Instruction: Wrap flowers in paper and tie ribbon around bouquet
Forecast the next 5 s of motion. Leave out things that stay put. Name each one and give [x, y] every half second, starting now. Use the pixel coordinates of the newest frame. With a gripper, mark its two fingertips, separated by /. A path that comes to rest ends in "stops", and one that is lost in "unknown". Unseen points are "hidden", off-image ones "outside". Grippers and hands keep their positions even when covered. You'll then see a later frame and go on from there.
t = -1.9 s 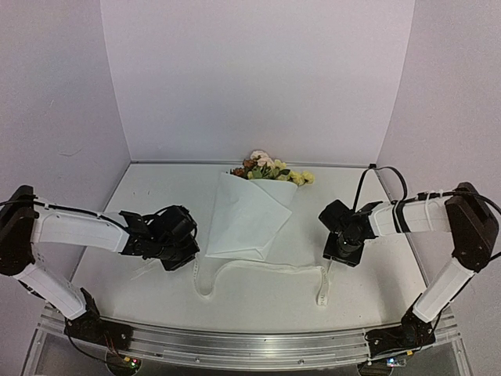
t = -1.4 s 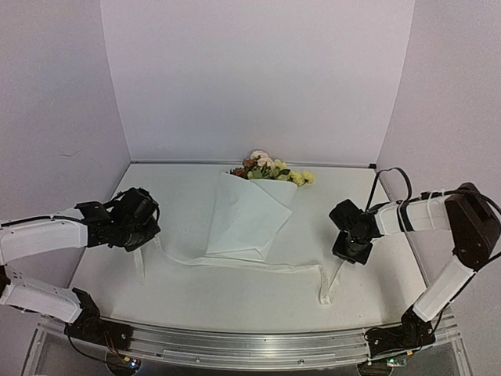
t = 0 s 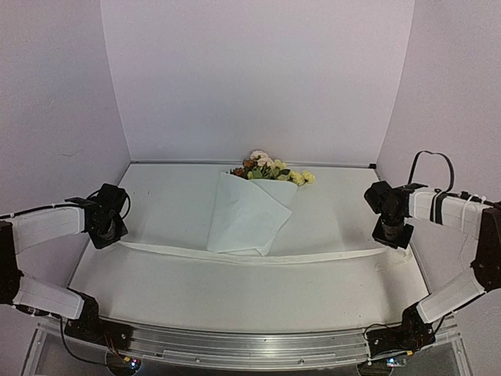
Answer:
paper-wrapped flower bouquet: [253, 208] [253, 208] [253, 208] [253, 208] [253, 208] [252, 208] [251, 208] [251, 208] [253, 216] [255, 235] [256, 245]
cream printed ribbon: [268, 259] [263, 264] [258, 267] stops
left gripper: [117, 242]/[120, 240] [114, 228]/[129, 219] [120, 217]/[144, 203] [176, 218]/[196, 204] [201, 218]/[218, 204] [208, 219]/[223, 208] [213, 220]/[224, 211] [213, 220]/[222, 215] [215, 227]/[221, 223] [216, 245]/[222, 241] [206, 256]/[213, 250]
right gripper: [386, 246]/[389, 248] [373, 235]/[389, 243] [354, 226]/[380, 238] [292, 220]/[316, 234] [273, 216]/[290, 230] [271, 217]/[284, 227] [272, 216]/[281, 223] [274, 213]/[282, 218] [278, 220]/[285, 224] [282, 246]/[289, 249] [287, 259]/[295, 263]

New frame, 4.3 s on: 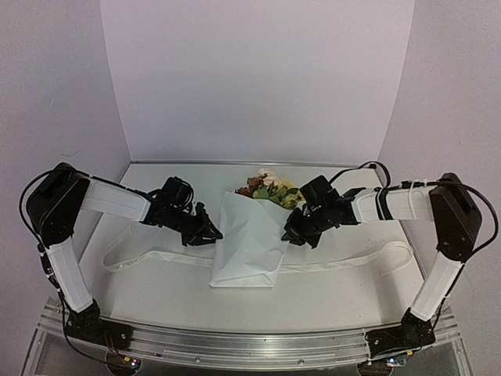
paper-wrapped flower bouquet: [254, 231] [256, 244] [258, 246] [259, 246] stops
cream printed ribbon: [258, 267] [258, 267] [258, 267] [258, 267] [258, 267] [258, 267] [258, 266] [259, 266] [261, 263] [264, 261] [270, 260]
left gripper: [216, 240]/[223, 237] [215, 254]/[220, 250] [186, 258]/[194, 248] [155, 262]/[166, 244] [140, 267]/[150, 244] [142, 265]/[149, 247] [144, 254]/[148, 248] [144, 251]/[147, 247] [146, 237]/[149, 234] [153, 225]/[155, 222] [168, 219]/[171, 215]
right gripper: [281, 239]/[288, 242] [283, 259]/[290, 262] [297, 255]/[310, 262] [311, 249]/[332, 260] [331, 250]/[354, 263] [347, 251]/[367, 266] [357, 250]/[371, 263] [359, 250]/[365, 256] [362, 249]/[366, 252] [362, 248]/[365, 251] [349, 237]/[352, 241]

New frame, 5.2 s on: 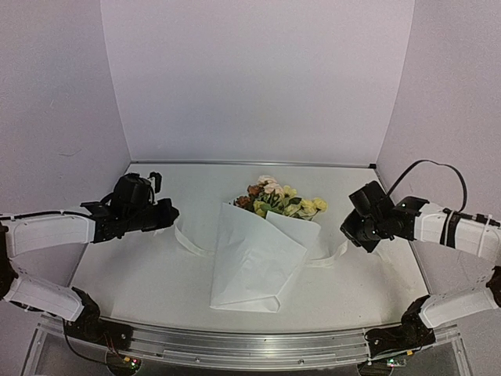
cream printed ribbon: [273, 259] [287, 259] [294, 258] [289, 257] [287, 255] [287, 253] [287, 253] [287, 252] [291, 255] [298, 261] [305, 266]
left gripper: [176, 217]/[179, 213] [246, 243]/[249, 239] [286, 259]/[292, 255] [246, 228]/[255, 222] [218, 218]/[228, 210] [212, 235]/[221, 224] [213, 233]/[216, 228] [214, 221]/[216, 218] [241, 226]/[244, 223] [281, 238]/[286, 235] [321, 251]/[327, 247]
right gripper: [341, 230]/[344, 233] [329, 230]/[332, 234] [324, 232]/[327, 236] [325, 233]/[328, 237] [330, 232]/[332, 236] [337, 230]/[339, 234] [340, 230]/[342, 235] [345, 235]/[347, 240] [352, 237]/[358, 243] [361, 236]/[371, 245] [370, 235]/[384, 248]

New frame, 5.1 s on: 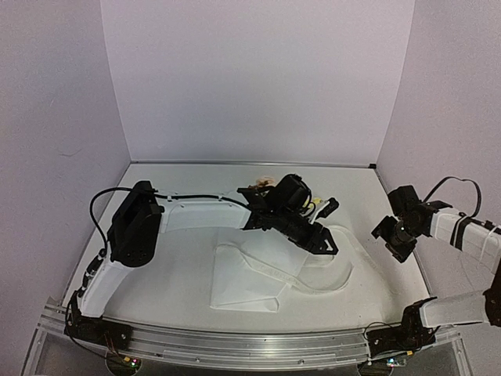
cream printed ribbon: [307, 268] [307, 268] [307, 268] [302, 265] [297, 262] [292, 259] [285, 253] [282, 253] [281, 261] [279, 273] [279, 274]
left gripper: [332, 254]/[338, 251] [276, 212]/[283, 207] [243, 203]/[251, 197] [243, 209]/[250, 204] [248, 218]/[254, 212] [254, 225]/[259, 220] [270, 230]/[275, 224] [270, 232]/[273, 227] [248, 235]/[250, 231] [235, 261]/[238, 258] [234, 263]/[236, 260]
right gripper: [373, 235]/[387, 248] [357, 236]/[372, 243] [348, 240]/[359, 245] [334, 228]/[342, 232] [319, 213]/[324, 217] [302, 199]/[305, 202] [276, 190]/[279, 193] [276, 190]/[279, 194] [284, 213]/[287, 220] [275, 229]/[278, 234] [255, 240]/[259, 245]

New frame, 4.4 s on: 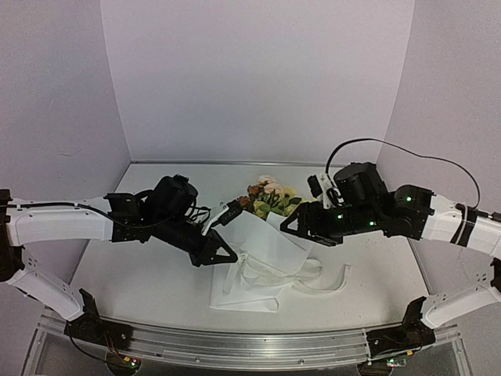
left gripper: [236, 261]/[238, 258] [234, 262]/[237, 259] [233, 264]/[236, 261] [228, 259]/[230, 256] [216, 246]/[218, 242] [217, 245]/[220, 241] [218, 245]/[221, 242] [204, 243]/[215, 239] [203, 258]/[212, 249] [213, 265]/[212, 246] [218, 255]/[218, 239]
right gripper: [280, 226]/[283, 231] [260, 238]/[264, 242] [241, 249]/[244, 253] [236, 254]/[239, 257] [245, 251]/[249, 256] [242, 247]/[246, 253] [237, 256]/[242, 261] [228, 272]/[234, 276] [223, 279]/[229, 284] [223, 280]/[229, 284] [228, 276]/[234, 281]

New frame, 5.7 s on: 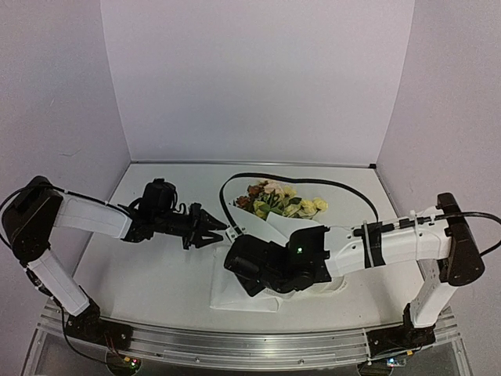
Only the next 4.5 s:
left gripper: [223, 238]/[228, 227] [224, 247]/[229, 240] [227, 253]/[231, 249] [233, 255]/[236, 251] [236, 253]/[239, 250] [236, 251]/[240, 247] [237, 254]/[242, 250] [238, 255]/[242, 252] [238, 251]/[242, 248] [240, 243]/[243, 239]
right gripper: [236, 271]/[241, 276] [244, 266]/[248, 270] [250, 262]/[254, 266] [253, 262]/[256, 266] [255, 262]/[258, 266] [258, 261]/[261, 265] [264, 263]/[268, 267] [267, 264]/[270, 268] [264, 263]/[268, 267] [260, 260]/[263, 264]

